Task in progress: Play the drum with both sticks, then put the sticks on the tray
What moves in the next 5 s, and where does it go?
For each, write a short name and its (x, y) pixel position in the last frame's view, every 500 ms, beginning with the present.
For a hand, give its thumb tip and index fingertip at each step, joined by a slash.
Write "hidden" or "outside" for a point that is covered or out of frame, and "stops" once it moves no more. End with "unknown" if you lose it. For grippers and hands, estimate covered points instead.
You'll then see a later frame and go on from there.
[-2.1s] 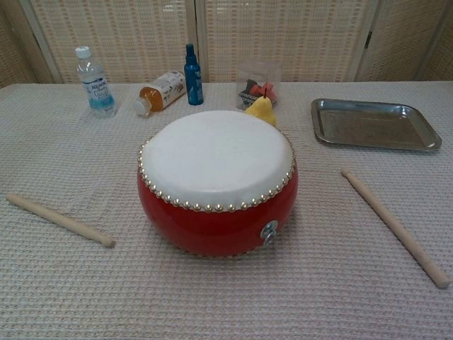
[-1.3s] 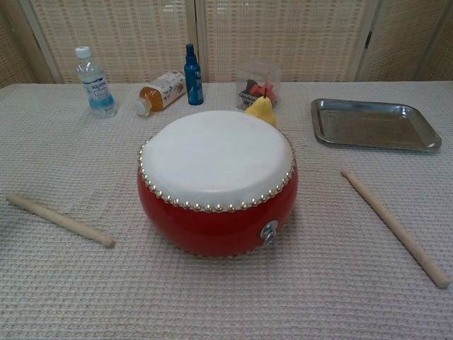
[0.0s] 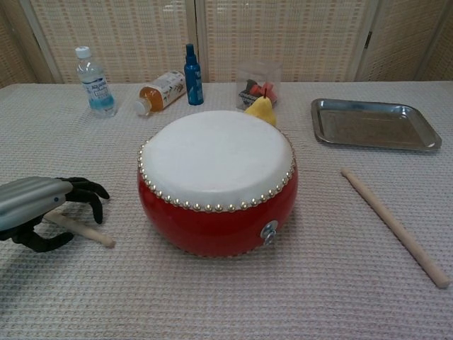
wooden drumstick: (61, 220) (61, 220) (62, 220) (74, 210) (62, 198) (26, 175) (24, 171) (25, 181) (27, 181) (27, 192) (27, 192)
left robot hand: (72, 235)/(99, 222) (74, 237)/(101, 225) (77, 236)/(97, 231) (73, 232)/(84, 233) (57, 215)/(70, 210) (23, 179)/(26, 169) (0, 145)/(25, 143) (1, 150)/(16, 141) (8, 154)/(11, 136) (37, 149)/(52, 144) (47, 163)/(59, 157)

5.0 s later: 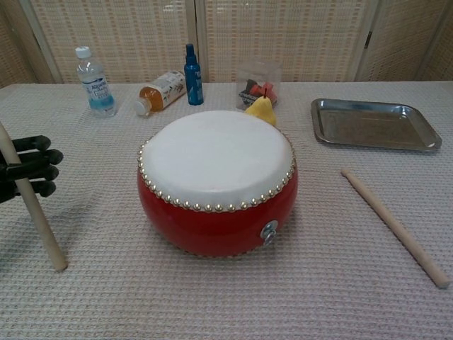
wooden drumstick: (27, 192) (27, 191) (27, 192) (24, 197) (18, 205) (9, 217) (10, 216) (18, 219) (1, 186) (1, 121) (1, 96)
left robot hand: (47, 163)/(59, 157) (51, 169)/(62, 171) (54, 178)/(59, 178) (58, 198)/(59, 201) (57, 220)/(55, 220) (51, 241)/(50, 230) (50, 238)/(47, 242) (45, 242)/(45, 247) (28, 200)/(28, 208) (18, 127)/(21, 130) (17, 105)/(20, 99)
right robot hand: outside outside outside outside outside outside outside outside outside (443, 194)/(430, 125) (399, 240)/(358, 163)

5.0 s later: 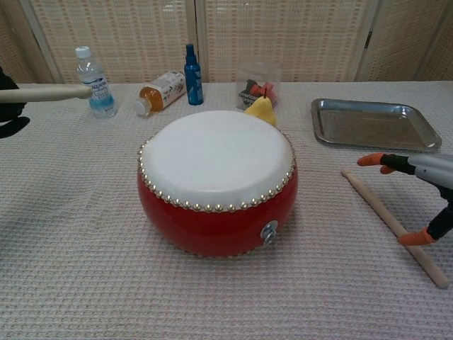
wooden drumstick: (1, 96) (1, 101) (1, 105) (1, 110) (1, 116) (1, 120) (0, 121) (0, 117) (0, 110) (0, 112) (0, 116)
wooden drumstick: (395, 227) (402, 215) (407, 206) (404, 210) (399, 219) (396, 226) (397, 219) (407, 189) (428, 134) (420, 127) (399, 143)
left robot hand: (17, 105)/(20, 99) (17, 110)/(20, 104) (17, 114)/(20, 108) (17, 119)/(19, 113) (17, 125)/(19, 119) (16, 129)/(19, 122) (14, 130)/(16, 123) (11, 126)/(13, 119) (8, 120)/(10, 113) (8, 122)/(10, 115) (4, 126)/(6, 119)
right robot hand: (399, 240)/(358, 163) (420, 235)/(382, 167) (421, 213)/(391, 168) (387, 202)/(369, 184) (376, 215)/(363, 200) (376, 225)/(365, 208) (373, 224)/(365, 208) (390, 186)/(383, 175) (433, 110)/(425, 101) (429, 104)/(420, 101) (414, 115)/(394, 105)

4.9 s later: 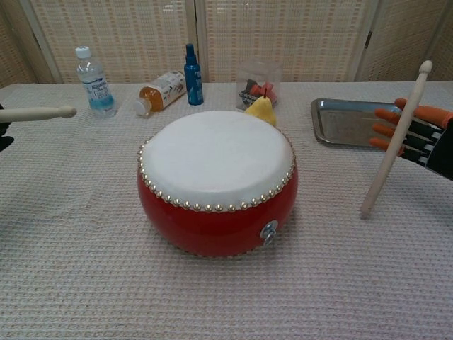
wooden drumstick: (0, 115) (0, 117) (0, 118) (0, 121) (0, 124) (0, 123) (0, 109) (17, 90) (67, 108) (85, 101) (98, 130)
wooden drumstick: (397, 140) (404, 150) (399, 151) (392, 150) (394, 163) (384, 158) (385, 129) (360, 94) (326, 70) (328, 96) (320, 70)
left robot hand: (5, 125)/(6, 118) (3, 126)/(5, 119) (2, 128)/(3, 121) (1, 131)/(3, 124) (1, 134)/(3, 127) (0, 132)/(1, 126) (5, 120)/(7, 113) (32, 106)/(37, 97) (75, 121)/(82, 112) (90, 113)/(97, 104) (103, 140)/(109, 130)
right robot hand: (415, 111)/(396, 102) (411, 124)/(389, 113) (390, 147)/(377, 137) (368, 170)/(369, 159) (351, 181)/(367, 174) (350, 171)/(363, 169) (360, 155)/(370, 149) (355, 123)/(359, 114) (326, 95)/(330, 87) (326, 118)/(328, 110) (320, 92)/(323, 85)

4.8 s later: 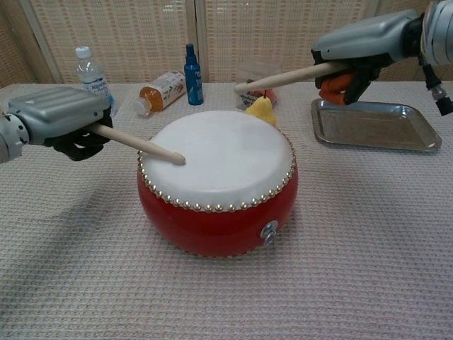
wooden drumstick: (98, 129) (98, 131) (87, 101) (91, 102) (97, 108) (94, 98) (100, 114) (99, 110) (94, 95) (71, 78) (38, 56)
wooden drumstick: (321, 70) (318, 69) (323, 93) (326, 96) (324, 87) (327, 100) (322, 87) (316, 79) (318, 93) (326, 93) (365, 77)
left robot hand: (103, 140)/(109, 130) (104, 142)/(111, 132) (93, 113)/(100, 104) (96, 113)/(103, 105) (101, 119)/(108, 111) (99, 108)/(105, 101) (104, 124)/(111, 116) (104, 120)/(110, 112) (98, 106)/(104, 99) (78, 90)/(85, 82) (48, 68)/(55, 61)
right robot hand: (321, 93)/(323, 85) (318, 92)/(321, 84) (322, 114)/(324, 107) (324, 117)/(326, 110) (321, 109)/(324, 101) (323, 121)/(326, 113) (318, 109)/(321, 102) (311, 102)/(315, 95) (312, 114)/(315, 108) (319, 115)/(322, 108) (360, 99)/(363, 92)

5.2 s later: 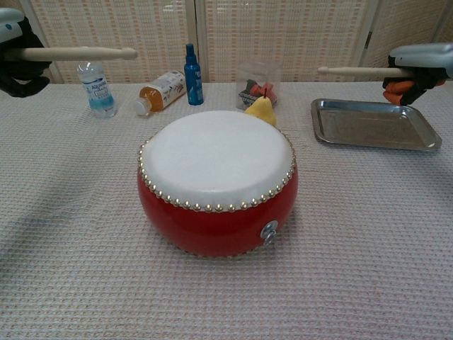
wooden drumstick: (30, 55) (14, 52) (5, 51) (14, 50) (66, 59) (133, 75) (161, 86) (169, 87) (174, 87) (178, 89) (178, 87)
wooden drumstick: (388, 72) (386, 110) (376, 135) (373, 139) stops
left robot hand: (41, 67)/(47, 60) (25, 66)/(31, 58) (14, 64)/(21, 56) (24, 64)/(31, 57) (71, 72)/(77, 64) (126, 84)/(132, 76) (151, 93)/(158, 86) (159, 94)/(165, 86) (163, 94)/(169, 86) (168, 96)/(173, 86) (168, 96)/(173, 86)
right robot hand: (384, 93)/(387, 87) (392, 124)/(395, 117) (389, 136)/(372, 99) (385, 116)/(361, 76) (355, 87)/(328, 49) (294, 66)/(272, 36) (210, 96)/(204, 70) (202, 96)/(202, 73) (193, 110)/(194, 85) (189, 103)/(189, 86) (187, 100)/(188, 84)

